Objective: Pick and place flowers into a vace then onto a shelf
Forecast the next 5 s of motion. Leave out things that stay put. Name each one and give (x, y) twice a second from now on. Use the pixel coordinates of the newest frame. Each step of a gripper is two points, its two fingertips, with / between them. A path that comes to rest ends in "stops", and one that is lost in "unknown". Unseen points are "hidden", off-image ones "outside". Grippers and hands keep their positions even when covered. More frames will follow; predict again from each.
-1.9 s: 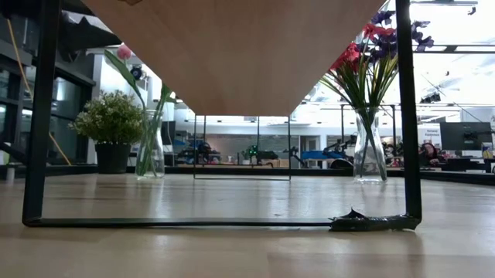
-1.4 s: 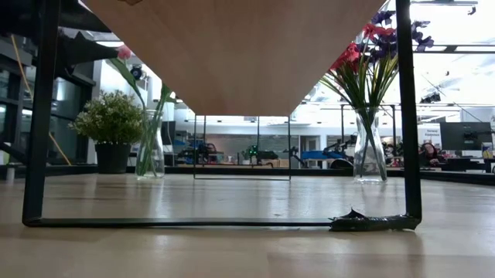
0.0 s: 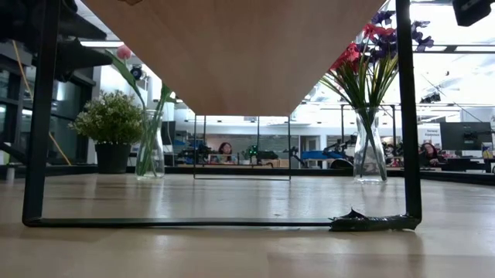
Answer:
robot's left gripper: (118, 59)/(110, 33) (116, 55)/(108, 29) (116, 56)/(108, 29) (117, 56)/(108, 29) (117, 55)/(108, 29) (116, 59)/(108, 33) (123, 79)/(118, 56) (135, 86)/(133, 66) (144, 85)/(140, 63) (144, 58)/(138, 36) (135, 24)/(131, 2)

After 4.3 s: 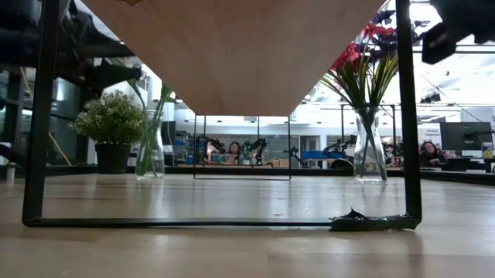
robot's left gripper: (145, 73)/(140, 51) (138, 43)/(134, 21) (132, 13)/outside outside outside outside outside (169, 2)/outside (173, 13)/outside (137, 32)/(150, 8) (109, 74)/(130, 65)

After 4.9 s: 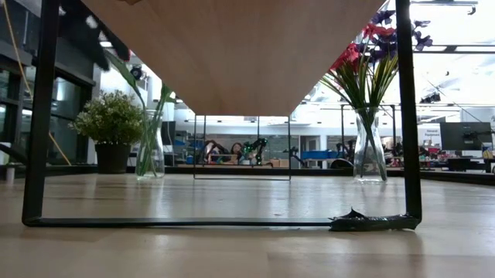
robot's left gripper: (115, 66)/(135, 55) (101, 93)/(124, 88) (110, 103)/(133, 98) (115, 107)/(138, 98) (115, 107)/(138, 98) (112, 111)/(136, 102) (109, 110)/(140, 103) (112, 107)/(140, 102) (119, 99)/(147, 98) (124, 108)/(155, 105) (137, 115)/(168, 111)

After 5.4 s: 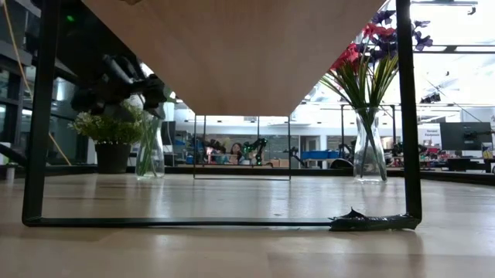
glass vase with pink tulip: (147, 124) (147, 124) (147, 124) (147, 124) (147, 124) (148, 124) (149, 124) (149, 121) (149, 113) (152, 99) (155, 82)
robot's left gripper: (139, 117)/(170, 113) (144, 124)/(175, 122) (142, 120)/(173, 118) (142, 121)/(174, 119) (143, 124)/(175, 122) (147, 131)/(175, 130) (154, 133)/(171, 132) (154, 133)/(172, 133) (154, 126)/(171, 124) (151, 117)/(169, 115) (156, 99)/(173, 97)

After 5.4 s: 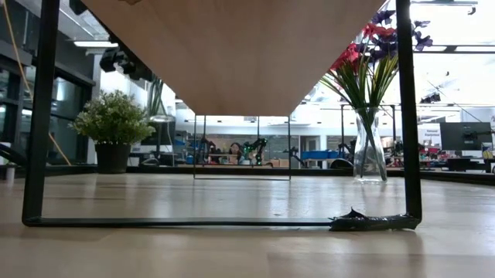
robot's left gripper: (163, 81)/(179, 78) (168, 63)/(183, 60) (176, 48)/(191, 43) (186, 42)/(200, 34) (196, 34)/(209, 23) (204, 28)/(218, 15) (218, 30)/(231, 16) (230, 25)/(244, 11) (240, 43)/(256, 34) (235, 47)/(252, 40) (238, 53)/(255, 47)

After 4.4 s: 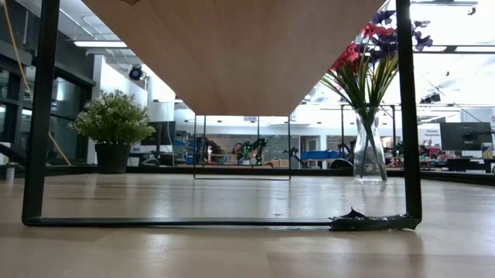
robot's left gripper: (235, 45)/(251, 37) (238, 53)/(255, 47) (239, 50)/(258, 42) (237, 51)/(260, 41) (237, 53)/(260, 43) (232, 56)/(263, 43) (229, 60)/(261, 48) (223, 56)/(254, 44) (217, 42)/(246, 27) (204, 35)/(230, 14) (185, 19)/outside

